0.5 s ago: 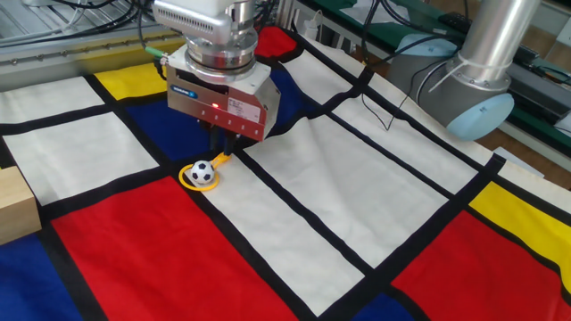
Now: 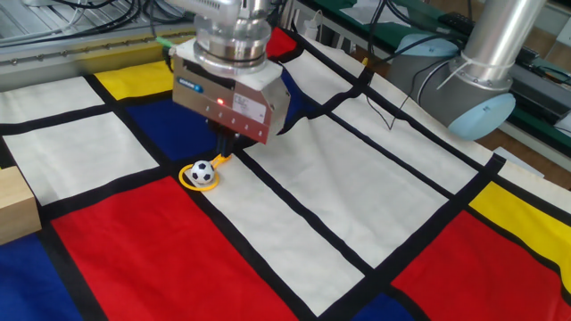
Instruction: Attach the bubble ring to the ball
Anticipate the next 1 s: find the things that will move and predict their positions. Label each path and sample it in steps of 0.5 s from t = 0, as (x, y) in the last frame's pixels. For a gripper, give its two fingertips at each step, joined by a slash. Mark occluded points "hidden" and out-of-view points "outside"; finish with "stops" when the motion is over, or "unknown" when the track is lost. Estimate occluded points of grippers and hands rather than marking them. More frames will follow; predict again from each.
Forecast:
robot gripper: (219, 153)/(227, 157) (227, 151)/(233, 154) (232, 149)/(236, 152)

